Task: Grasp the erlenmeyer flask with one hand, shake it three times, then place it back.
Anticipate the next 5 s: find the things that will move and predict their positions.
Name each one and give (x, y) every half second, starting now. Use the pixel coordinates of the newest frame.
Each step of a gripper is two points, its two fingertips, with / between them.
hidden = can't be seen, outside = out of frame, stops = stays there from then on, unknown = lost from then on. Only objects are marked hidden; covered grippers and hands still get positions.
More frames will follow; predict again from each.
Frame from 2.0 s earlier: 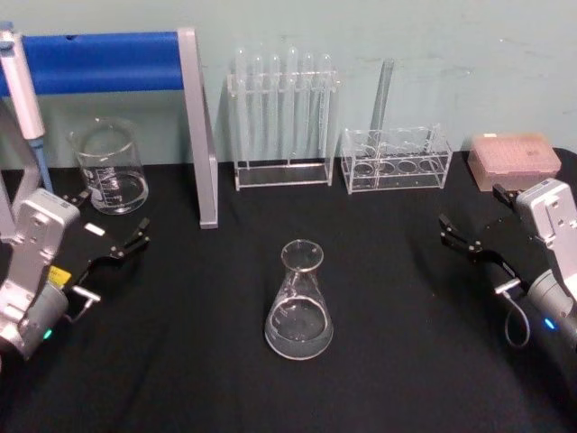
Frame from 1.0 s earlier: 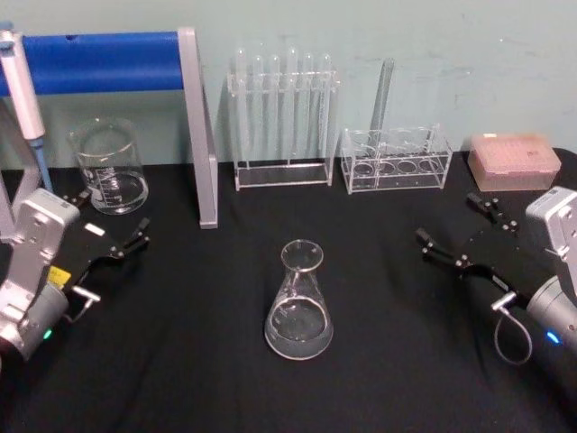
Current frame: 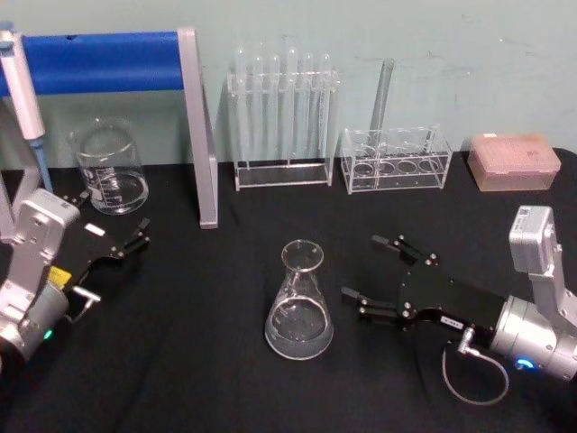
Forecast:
glass erlenmeyer flask: (299, 304) (299, 304) (299, 304) (299, 304) (299, 304) (299, 304) (299, 304) (300, 304) (300, 303) (312, 283) (341, 236)
robot's right gripper: (349, 292)/(378, 243) (319, 300)/(342, 250) (298, 294)/(319, 245) (289, 291)/(310, 242) (286, 292)/(306, 243) (286, 292)/(307, 243) (286, 292)/(307, 243) (287, 287)/(304, 247) (291, 277)/(300, 255) (292, 275)/(302, 253) (325, 210)/(342, 192)

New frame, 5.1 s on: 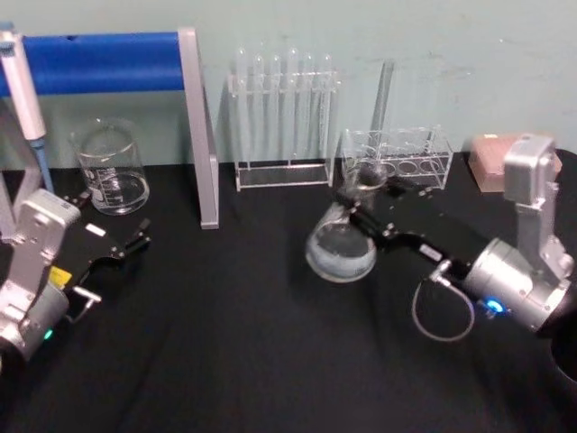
glass erlenmeyer flask: (347, 226) (418, 199) (423, 200) (365, 227) (302, 263) (316, 258) (392, 215) (391, 211) (338, 234) (306, 249) (359, 229)
robot's right gripper: (342, 195)/(361, 178) (418, 166)/(442, 155) (425, 167)/(449, 156) (371, 188)/(392, 172) (286, 243)/(301, 219) (286, 236)/(302, 212) (384, 177)/(405, 162) (432, 166)/(456, 154) (356, 190)/(376, 173) (283, 226)/(300, 203) (319, 201)/(337, 182)

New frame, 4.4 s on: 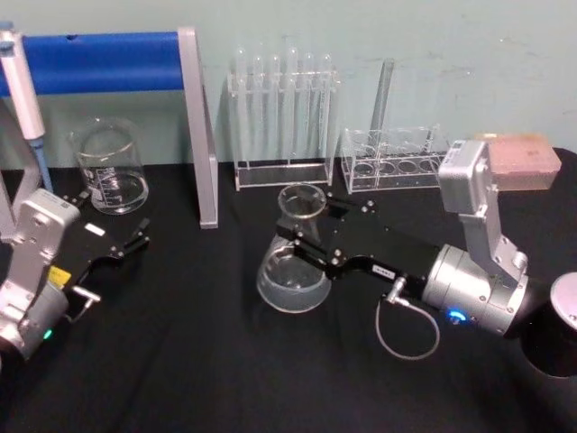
glass erlenmeyer flask: (296, 253) (349, 233) (401, 213) (454, 193) (400, 210) (341, 235) (315, 247) (381, 219) (455, 201) (419, 215) (356, 236)
robot's right gripper: (290, 222)/(307, 200) (304, 210)/(322, 189) (396, 170)/(417, 156) (455, 160)/(479, 149) (407, 173)/(429, 159) (314, 215)/(331, 195) (293, 225)/(308, 204) (377, 186)/(396, 170) (465, 166)/(488, 155) (448, 168)/(470, 157) (357, 200)/(376, 184)

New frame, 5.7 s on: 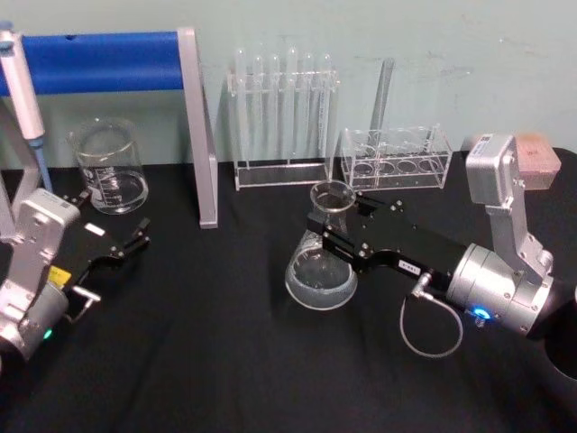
glass erlenmeyer flask: (323, 249) (322, 250) (321, 268) (320, 286) (318, 294) (317, 299) stops
robot's right gripper: (317, 219)/(334, 199) (315, 220)/(332, 200) (314, 238)/(330, 218) (311, 258)/(325, 238) (309, 267)/(322, 247) (307, 272)/(320, 251) (309, 274)/(322, 254) (309, 276)/(321, 256) stops

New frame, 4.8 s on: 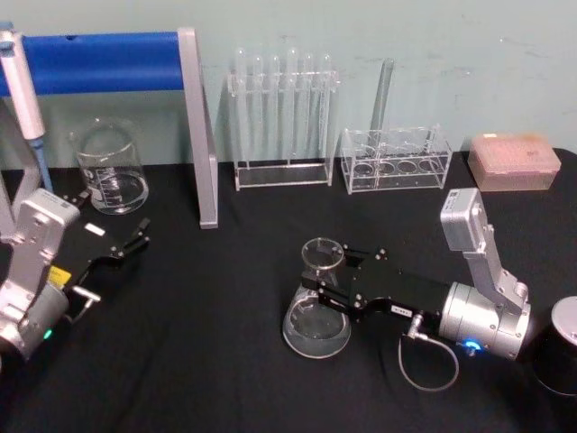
robot's right gripper: (309, 276)/(322, 256) (303, 287)/(327, 247) (302, 290)/(330, 244) (302, 295)/(329, 250) (314, 302)/(340, 255) (364, 276)/(396, 230) (407, 184)/(453, 157) (415, 220)/(461, 202) (416, 231)/(461, 215) stops

